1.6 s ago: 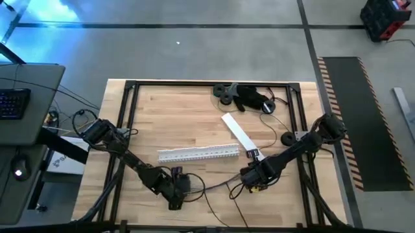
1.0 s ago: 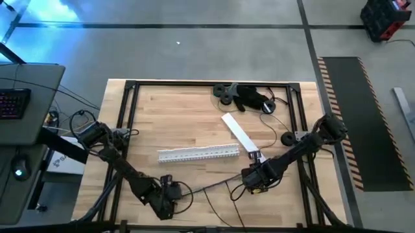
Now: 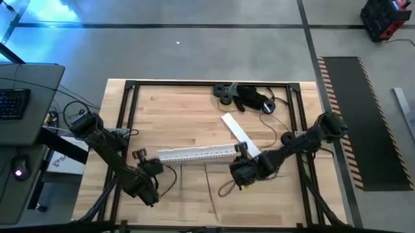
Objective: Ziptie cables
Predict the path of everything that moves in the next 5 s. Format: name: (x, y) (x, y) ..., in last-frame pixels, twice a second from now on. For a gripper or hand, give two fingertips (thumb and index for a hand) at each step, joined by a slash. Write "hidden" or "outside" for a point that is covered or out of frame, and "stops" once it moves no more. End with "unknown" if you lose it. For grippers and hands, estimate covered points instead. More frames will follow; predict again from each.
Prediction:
zip-tied cable bundle: (193, 163) (196, 159) (199, 156) (201, 154) (203, 155) stops
left gripper: (161, 163)/(161, 166) (163, 161)/(163, 164) (166, 159)/(166, 161) (167, 158)/(168, 160) (168, 157)/(168, 159) (167, 156)/(168, 159) (168, 155)/(168, 158) (169, 154)/(169, 157) (166, 154)/(167, 158) (162, 155)/(165, 159) (163, 156)/(168, 162)
right gripper: (230, 162)/(230, 164) (229, 157)/(230, 160) (229, 152)/(229, 155) (232, 150)/(233, 153) (237, 151)/(238, 154) (242, 151)/(243, 153) (241, 151)/(242, 154) (237, 153)/(238, 156) (240, 155)/(241, 159) (249, 155)/(250, 163) (252, 155)/(255, 165)
hand on the left: outside outside outside outside (391, 186)/(387, 191) (379, 159)/(375, 166) (350, 98)/(343, 102) (296, 5)/(297, 1) outside outside outside

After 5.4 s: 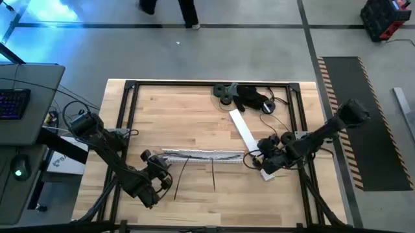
flat white duct cover: (252, 145) (250, 146) (253, 145) (251, 140) (224, 150) (206, 156) (204, 155) stops
left gripper: (166, 157)/(172, 164) (167, 157)/(172, 164) (171, 161)/(176, 166) (173, 159)/(177, 165) (168, 151)/(172, 157) (165, 147)/(169, 151) (165, 148)/(167, 151) (165, 150)/(165, 151) (166, 152)/(167, 154) stops
right gripper: (254, 155)/(257, 166) (252, 159)/(259, 170) (258, 156)/(267, 151) (259, 152)/(265, 146) (234, 152)/(236, 156) (217, 151)/(217, 161) (214, 150)/(214, 161) (210, 150)/(210, 160) stops

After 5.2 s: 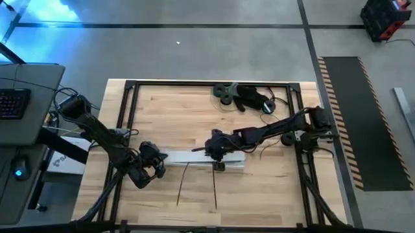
flat white duct cover: (203, 157) (203, 156) (204, 156) (204, 155) (209, 155) (220, 157) (224, 172) (225, 191) (223, 193) (225, 194) (229, 185)
left gripper: (167, 155)/(167, 157) (169, 156)/(169, 158) (171, 155)/(171, 157) (176, 157)/(176, 159) (179, 162)/(178, 164) (179, 168)/(178, 170) (184, 171)/(184, 173) (193, 177)/(193, 180) (201, 184)/(202, 187) (208, 187)/(209, 189) (215, 183)/(216, 186)
right gripper: (207, 151)/(207, 161) (211, 151)/(211, 161) (214, 151)/(214, 161) (216, 151)/(216, 160) (223, 154)/(221, 163) (230, 161)/(228, 168) (232, 166)/(232, 174) (239, 182)/(239, 193) (244, 196)/(243, 209) (242, 197)/(239, 208) (248, 183)/(246, 195)

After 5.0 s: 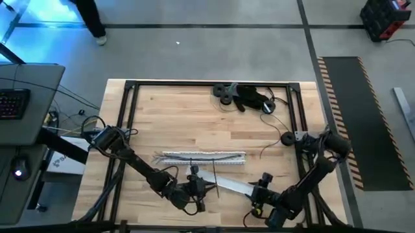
flat white duct cover: (229, 185) (229, 186) (229, 188) (227, 188) (225, 188) (222, 187) (222, 187) (222, 188) (221, 188) (219, 187) (217, 188)
left gripper: (215, 183)/(216, 186) (218, 186)/(218, 190) (220, 188)/(219, 195) (216, 183)/(216, 193) (214, 182)/(214, 193) (213, 181)/(213, 192) (213, 182)/(213, 192) (214, 182)/(215, 189) (208, 187)/(209, 196) (204, 192)/(203, 200) (205, 188)/(205, 196)
right gripper: (248, 183)/(246, 195) (245, 183)/(244, 194) (243, 184)/(242, 194) (245, 186)/(245, 196) (247, 191)/(247, 200) (244, 194)/(243, 202) (236, 184)/(236, 195) (236, 186)/(236, 192) (231, 183)/(232, 189) (228, 176)/(230, 184) (229, 177)/(230, 190)

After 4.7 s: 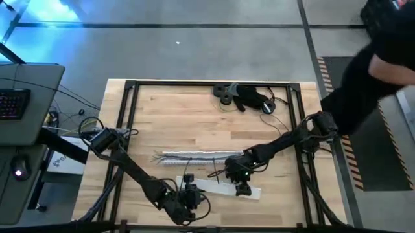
flat white duct cover: (218, 188) (217, 188) (217, 187) (218, 185) (212, 176) (204, 163) (202, 157) stops
left gripper: (205, 191)/(204, 199) (205, 186)/(206, 194) (205, 186)/(206, 194) (205, 185)/(207, 193) (195, 179)/(197, 187) (181, 170)/(183, 176) (171, 161)/(171, 163) (168, 157)/(168, 159) stops
right gripper: (228, 173)/(231, 183) (229, 179)/(230, 195) (222, 180)/(224, 194) (224, 179)/(225, 192) (218, 170)/(217, 183) (211, 156)/(210, 169) (208, 151)/(208, 163) stops
hand on the left: outside outside outside outside outside outside (405, 202)/(400, 207) (391, 174)/(388, 182) (370, 130)/(371, 138) (322, 78)/(320, 87) (276, 38)/(276, 47)

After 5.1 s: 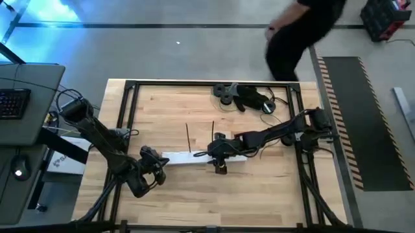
zip-tied cable bundle: (200, 157) (200, 157) (200, 157) (200, 156) (202, 156) (202, 154) (202, 150) (202, 148) stops
flat white duct cover: (204, 157) (204, 156) (204, 156) (204, 156) (205, 155) (204, 153) (205, 150) stops
white slotted cable duct: (204, 158) (204, 158) (204, 158) (204, 158) (205, 157) (204, 155) (205, 152) (205, 149) stops
left gripper: (169, 159)/(169, 161) (169, 158)/(169, 160) (169, 157)/(169, 159) (168, 156)/(168, 158) (170, 156)/(170, 158) (171, 157)/(171, 159) (176, 156)/(176, 158) (185, 149)/(185, 151) (196, 143)/(196, 146) stops
right gripper: (209, 151)/(209, 162) (209, 150)/(209, 162) (209, 150)/(209, 162) (209, 150)/(209, 162) (211, 149)/(211, 161) (210, 148)/(211, 159) (209, 144)/(210, 155) (209, 142)/(209, 153) (209, 141)/(209, 152) (211, 141)/(211, 152) (222, 140)/(223, 153)
hand on the left: (267, 30)/(268, 39) (215, 14)/(213, 20) (184, 5)/(180, 8) outside outside outside outside outside outside outside outside

